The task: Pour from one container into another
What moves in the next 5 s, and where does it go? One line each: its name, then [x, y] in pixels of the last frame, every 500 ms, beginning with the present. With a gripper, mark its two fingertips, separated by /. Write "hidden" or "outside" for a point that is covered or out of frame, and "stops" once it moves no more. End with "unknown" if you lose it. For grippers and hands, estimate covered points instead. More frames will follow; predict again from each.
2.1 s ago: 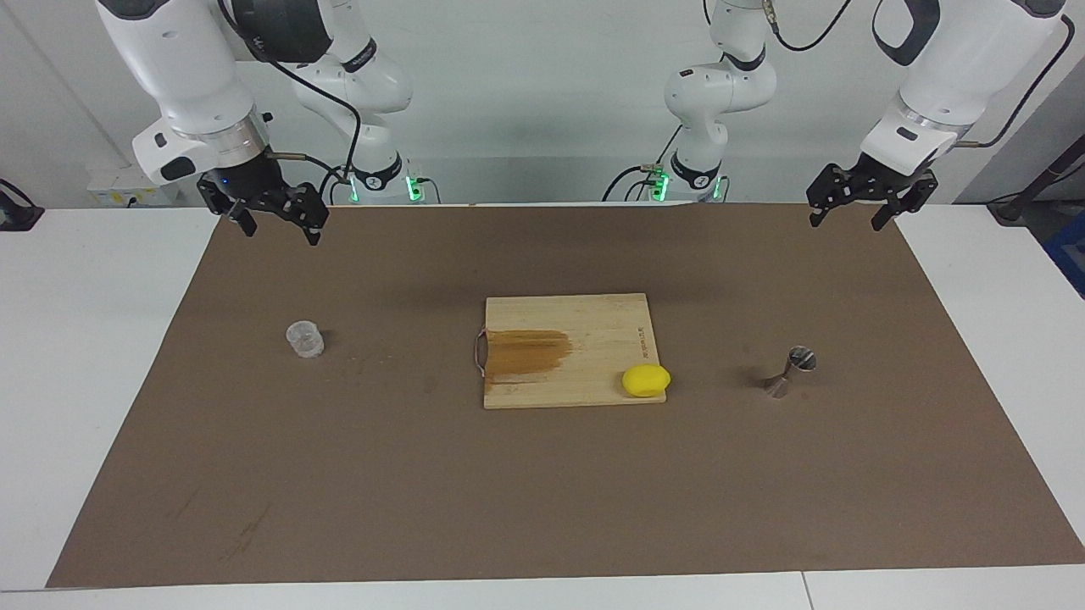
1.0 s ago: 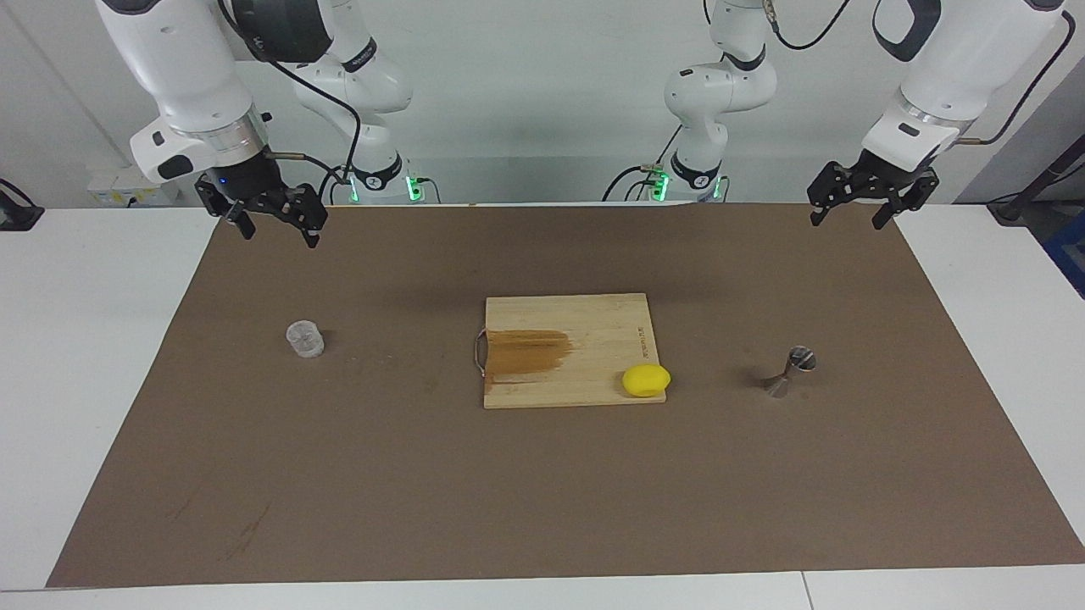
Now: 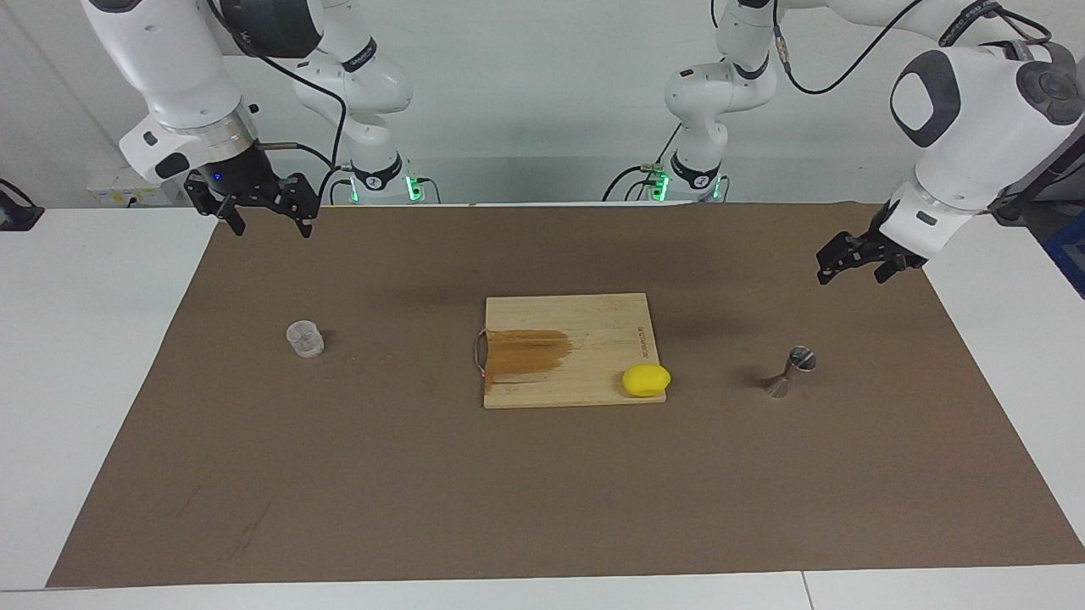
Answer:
metal jigger: [790, 371] [790, 371] [790, 371] [790, 371] [790, 371] [790, 371] [790, 371] [790, 371] [781, 372] [735, 366] [668, 356]
robot's left gripper: [826, 279]/[878, 277] [814, 298]/[830, 273] [862, 358]/[826, 320] [843, 366]/[803, 329] [837, 373]/[795, 336] [832, 376]/[791, 340] [830, 379]/[791, 345] [816, 376]/[792, 355] [810, 376]/[789, 357] [764, 369]/[742, 346] [626, 359]/[606, 336]
robot's right gripper: [243, 230]/[305, 232] [248, 217]/[310, 219] [247, 215]/[308, 220] [243, 215]/[301, 225] [246, 212]/[300, 228] [249, 212]/[301, 229] [248, 212]/[300, 229] [248, 212]/[300, 230] [239, 215]/[278, 244] [252, 244]/[260, 283] [255, 282]/[246, 324]

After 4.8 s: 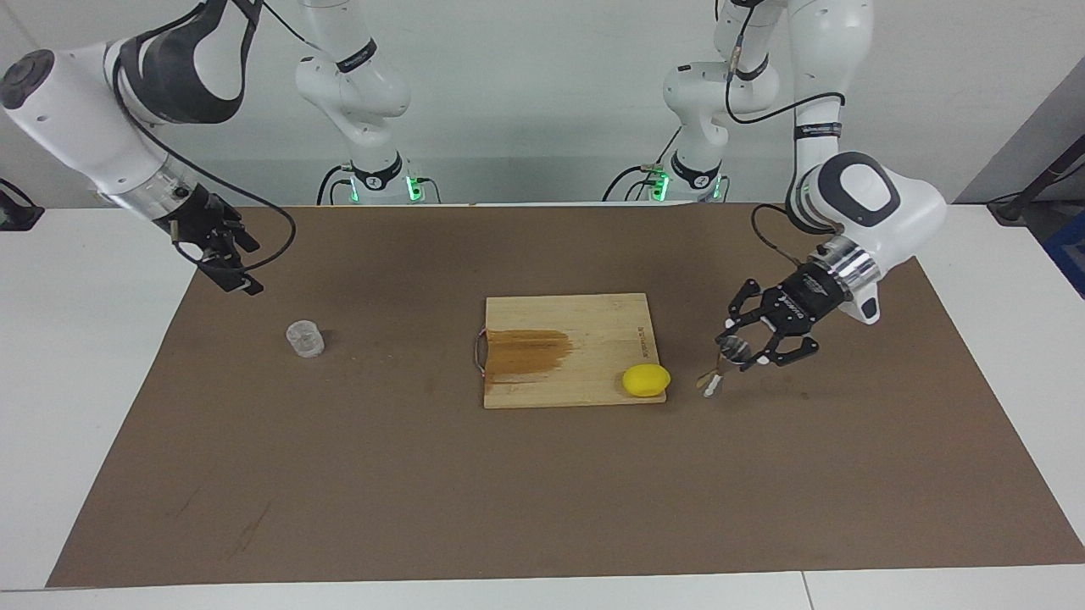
metal jigger: [724, 366] [570, 338] [537, 328] [529, 334] stops
small clear cup: [305, 339] [305, 339] [305, 339] [305, 339] [305, 339] [305, 339] [304, 341] [316, 340] [360, 337] [416, 335] [470, 331]
robot's left gripper: [673, 367]/[652, 343] [562, 335]/[544, 316] [528, 324]/[512, 306] [523, 338]/[507, 320] [524, 339]/[508, 321] [534, 342]/[506, 312] [551, 329]/[517, 296] [689, 373]/[643, 339] [862, 396]/[806, 367] [922, 387]/[880, 354] [918, 335]/[920, 307]
robot's right gripper: [254, 268]/[247, 309] [271, 308]/[257, 349] [282, 321]/[263, 361] [301, 325]/[280, 363] [311, 327]/[289, 365] [314, 327]/[292, 365] [322, 334]/[306, 362] [323, 337]/[311, 357] [384, 334]/[376, 356] [445, 334]/[440, 356] [474, 333]/[470, 356]

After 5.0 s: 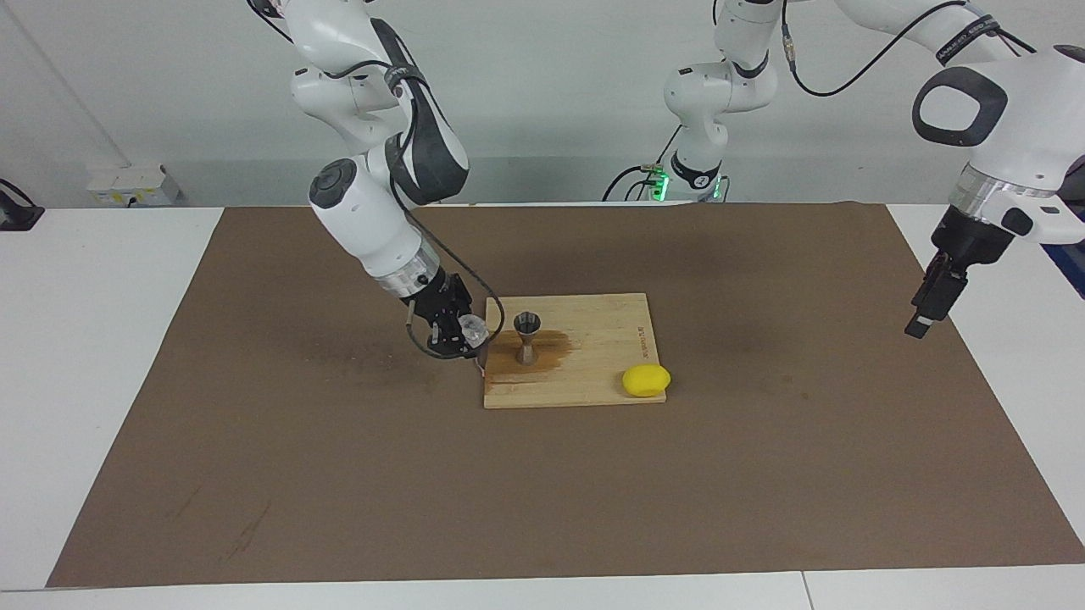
small clear cup: [473, 330] [495, 325] [492, 327] [491, 328] [498, 324] [502, 322] [505, 320] [507, 320] [498, 324] [480, 324] [425, 339]
robot's left gripper: [918, 332]/[922, 305] [872, 267]/[918, 258] [820, 194]/[878, 195] stops
robot's right gripper: [475, 333]/[471, 356] [496, 325]/[496, 347] [499, 323]/[502, 343] [502, 322]/[509, 341] [502, 321]/[513, 339] [503, 321]/[516, 338] [506, 318]/[517, 336] [511, 315]/[520, 334] [507, 316]/[513, 336] [480, 327]/[480, 350] [434, 338]/[429, 361]

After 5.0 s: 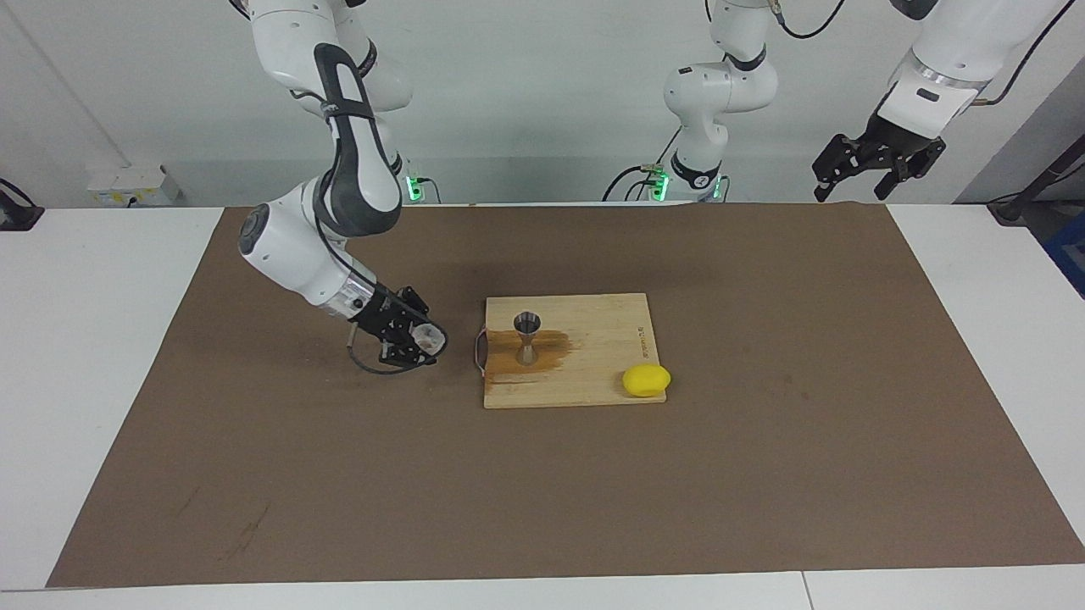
small clear cup: [429, 339] [385, 335] [343, 331] [299, 335] [287, 340] stops
robot's right gripper: [438, 338]/[433, 361] [402, 335]/[397, 357] [359, 327]/[354, 348] [314, 329]/[308, 349] [302, 334]/[297, 355] [298, 336]/[294, 356] [287, 326]/[281, 359] [249, 302]/[248, 337] [245, 304]/[279, 324] [266, 295]/[314, 306] [226, 253]/[284, 264]

